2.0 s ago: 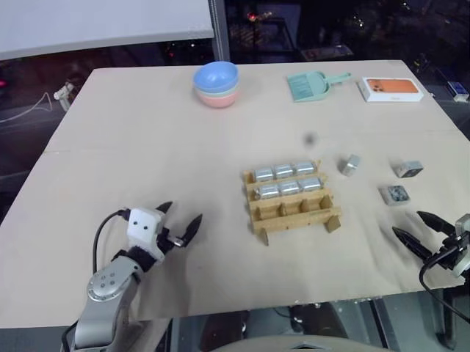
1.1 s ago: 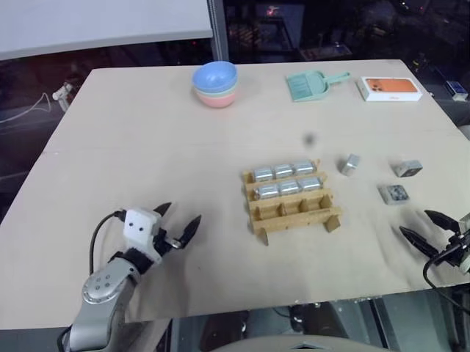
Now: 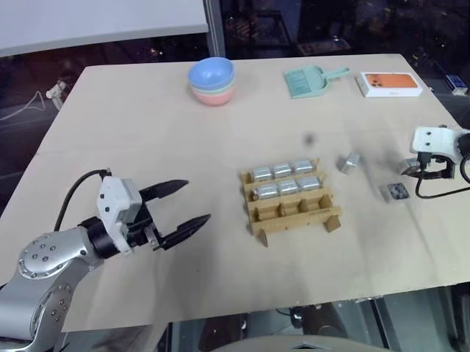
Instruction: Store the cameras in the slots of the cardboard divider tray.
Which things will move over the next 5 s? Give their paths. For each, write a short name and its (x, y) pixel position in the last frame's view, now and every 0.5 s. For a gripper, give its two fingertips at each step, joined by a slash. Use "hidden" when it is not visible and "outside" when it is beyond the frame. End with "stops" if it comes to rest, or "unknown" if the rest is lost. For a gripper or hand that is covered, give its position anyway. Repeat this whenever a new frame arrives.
small silver action camera: (409, 169) (407, 166) (401, 162) (342, 176) (283, 190) (262, 199) (265, 203) (267, 207) stops
left gripper: (189, 181)/(211, 214) (184, 186)/(207, 217) (183, 185)/(206, 218) (181, 183)/(201, 218) (179, 181)/(197, 218) stops
right gripper: (411, 157)/(406, 175) (405, 157)/(406, 179) (400, 158)/(399, 166) (343, 170)/(337, 182) (286, 181)/(275, 198) (265, 190)/(252, 208) (267, 194)/(256, 213) (269, 199)/(259, 217) stops

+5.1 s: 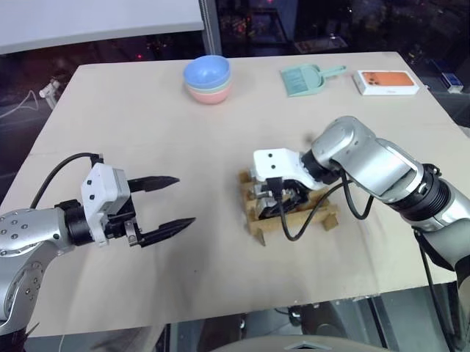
small silver action camera: (267, 208) (267, 208) (267, 208) (263, 200) (262, 198) (261, 204) (267, 208) (271, 211) stops
left gripper: (180, 180)/(196, 218) (181, 181)/(196, 219) (180, 178)/(196, 216) (185, 180)/(197, 221) (190, 185)/(196, 228) (184, 189)/(186, 233) (183, 188)/(186, 232) (185, 187)/(187, 230) (193, 184)/(194, 228) (200, 183)/(199, 226) (200, 184)/(200, 226)
right gripper: (267, 199)/(258, 217) (267, 199)/(258, 218) (267, 199)/(258, 217) (266, 190)/(259, 208) (267, 187)/(263, 204) (267, 193)/(261, 210) (268, 190)/(268, 217) (283, 182)/(286, 218) (357, 168)/(347, 198) (413, 180)/(387, 193) (403, 185)/(379, 194)

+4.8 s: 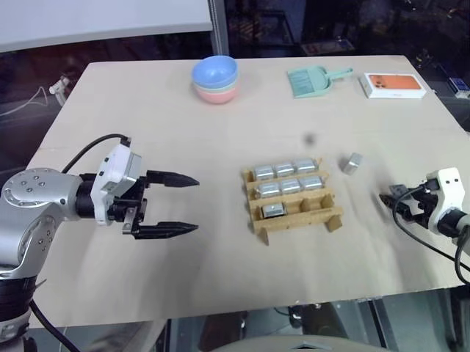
small silver action camera: (397, 193) (391, 188) (345, 149) (302, 170) (292, 176) (298, 182) (305, 189) (307, 198) (306, 198) stops
left gripper: (200, 183)/(199, 226) (201, 184)/(202, 226) (246, 162)/(259, 188) (277, 162)/(295, 180) (289, 166)/(299, 177) (294, 171)/(302, 182) (302, 181)/(306, 194) (304, 191)/(308, 204) (302, 192)/(306, 204) (300, 190)/(304, 202) (300, 191)/(303, 203)
right gripper: (406, 186)/(379, 194) (398, 184)/(380, 194) (351, 137)/(337, 161) (304, 157)/(300, 183) (293, 163)/(293, 189) (310, 156)/(301, 195) (372, 191)/(365, 228) (413, 210)/(414, 249) (421, 211)/(422, 253) stops

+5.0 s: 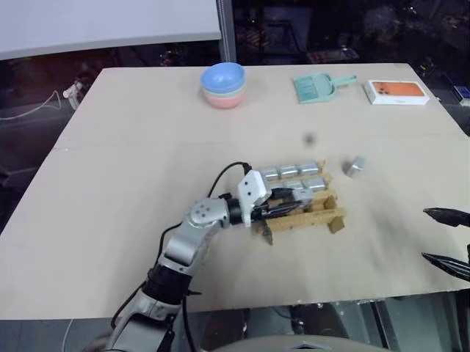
small silver action camera: (303, 197) (303, 210) (303, 210) (302, 208) (301, 208) (303, 207) (303, 204) (301, 206) stops
left gripper: (300, 191)/(303, 203) (292, 188)/(305, 221) (297, 194)/(308, 230) (304, 191)/(311, 227) (303, 191)/(308, 221) (306, 197)/(309, 213) (306, 195)/(310, 209) (303, 197)/(308, 209) (296, 184)/(308, 212) (254, 155)/(264, 193) (218, 153)/(225, 197)
right gripper: (423, 210)/(422, 254) (423, 209)/(422, 252) (422, 208)/(419, 251) (421, 212)/(418, 254) (421, 212)/(418, 254) (422, 213)/(418, 255) (421, 210)/(417, 253) (420, 209)/(415, 251) (416, 208)/(412, 250) (392, 180)/(380, 209) (373, 161)/(348, 171)

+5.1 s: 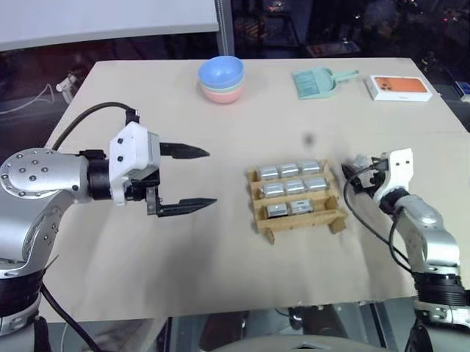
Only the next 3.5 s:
small silver action camera: (358, 165) (352, 164) (345, 173) (337, 184) (327, 192) (322, 200) stops
left gripper: (211, 155)/(218, 199) (210, 153)/(217, 197) (211, 152)/(218, 197) (213, 152)/(218, 197) (211, 158)/(214, 202) (211, 161)/(214, 205) (210, 169)/(215, 210) (203, 195)/(219, 225)
right gripper: (369, 158)/(342, 164) (361, 155)/(337, 158) (348, 166)/(336, 173) (338, 175)/(334, 188) (327, 183)/(326, 199) (321, 189)/(322, 209) (325, 188)/(331, 223) (363, 197)/(361, 230)

